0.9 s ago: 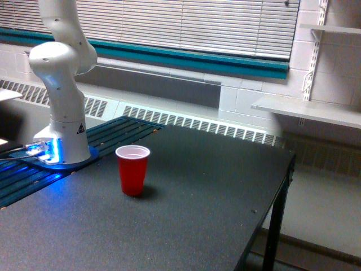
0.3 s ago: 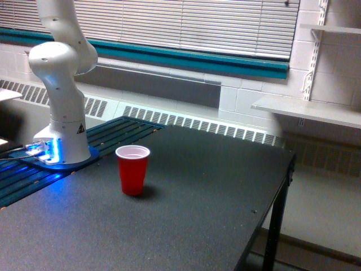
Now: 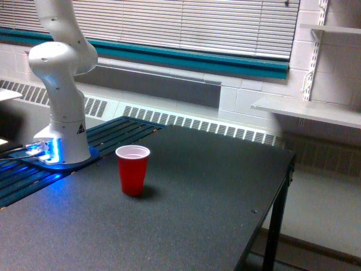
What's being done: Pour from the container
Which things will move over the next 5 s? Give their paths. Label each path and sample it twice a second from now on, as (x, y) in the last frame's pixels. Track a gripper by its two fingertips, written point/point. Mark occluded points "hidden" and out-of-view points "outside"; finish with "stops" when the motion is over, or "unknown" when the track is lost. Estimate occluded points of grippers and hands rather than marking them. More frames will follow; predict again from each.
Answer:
clear plastic cup: hidden (267, 1) (256, 7) (235, 26) (216, 42) (199, 55) (183, 63) (167, 70) (155, 78) (148, 86) (140, 91)
small pink and white pieces: hidden (265, 2) (244, 18) (222, 38) (203, 53) (186, 64) (170, 71) (155, 76) (143, 83) (135, 90) (127, 94)
robot gripper: outside outside (251, 12)/(248, 7) (230, 30)/(227, 25) (212, 45)/(211, 40) (195, 58)/(199, 53) (177, 65)/(185, 62) (159, 71)/(171, 69) (145, 78)/(160, 77) (138, 84)/(154, 86) (127, 88)/(146, 91)

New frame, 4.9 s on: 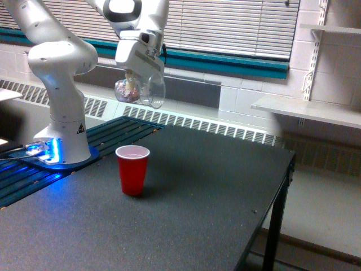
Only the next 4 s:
clear plastic cup: (142, 91) (131, 93) (126, 96) (122, 97) (117, 99) (114, 103) (113, 108) (115, 109) (116, 109)
small pink and white pieces: (128, 94) (121, 95) (116, 98) (112, 100) (109, 101) (109, 108) (112, 116) (123, 132) (131, 145)
robot gripper: (129, 88)/(147, 90) (118, 88)/(139, 93) (113, 92)/(133, 97) (107, 93)/(128, 98) (102, 94)/(122, 100) (98, 98)/(119, 105) (98, 102)/(118, 109) (100, 104)/(119, 111) (102, 104)/(120, 111)

